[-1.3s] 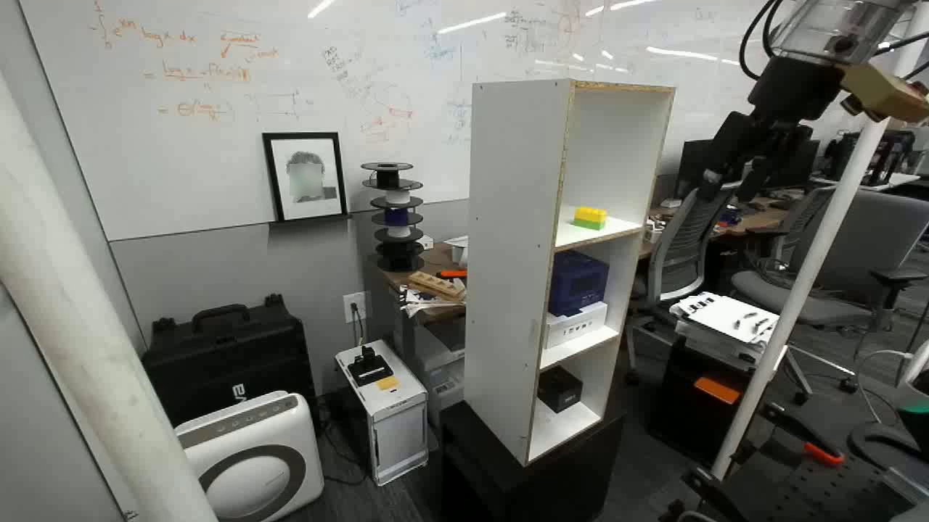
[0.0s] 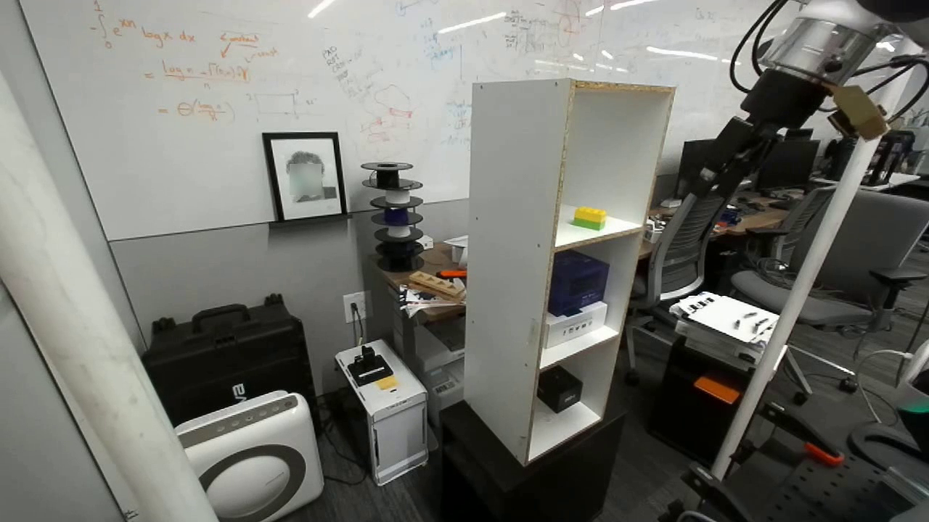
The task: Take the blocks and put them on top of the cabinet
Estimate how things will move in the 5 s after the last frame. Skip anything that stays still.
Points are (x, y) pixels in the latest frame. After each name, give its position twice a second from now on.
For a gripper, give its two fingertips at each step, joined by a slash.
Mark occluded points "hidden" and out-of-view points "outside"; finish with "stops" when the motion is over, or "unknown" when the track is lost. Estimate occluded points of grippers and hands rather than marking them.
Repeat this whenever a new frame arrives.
yellow and green stacked blocks: (589, 218) (589, 218) (590, 218) (591, 218) (592, 219) (615, 222) (640, 205) (666, 154) (687, 39) (665, 23) (631, 62)
gripper: (719, 196)/(697, 197) (692, 211)/(679, 216) (642, 205)/(622, 216) (611, 206)/(588, 216) (597, 222)/(584, 227) (605, 222)/(596, 227) (645, 228)/(637, 234) (666, 163)/(654, 165) (685, 52)/(671, 48) (664, 38)/(649, 34) (632, 77)/(614, 73)

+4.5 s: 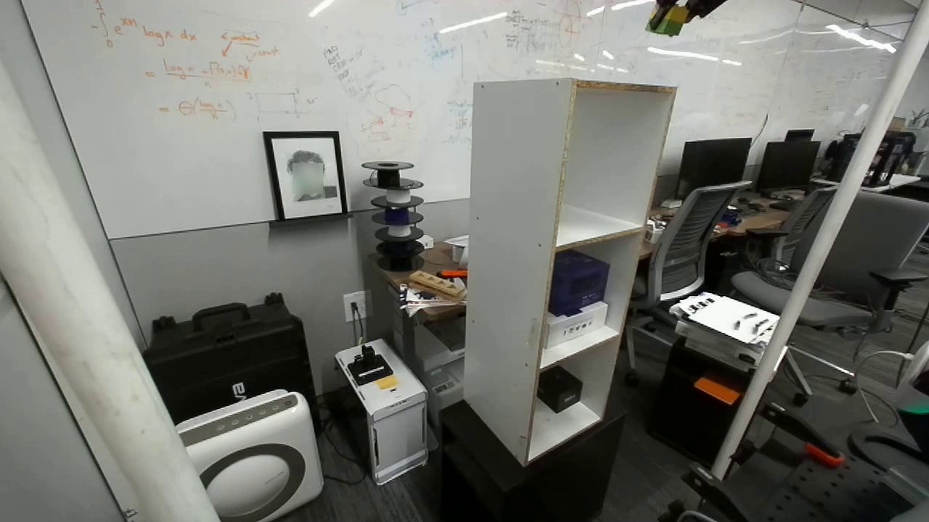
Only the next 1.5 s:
yellow and green stacked blocks: (668, 20) (633, 59) (621, 73) (621, 73)
gripper: (667, 34)/(651, 29) (632, 77)/(616, 74) (637, 59)/(599, 50) (693, 79)/(651, 71)

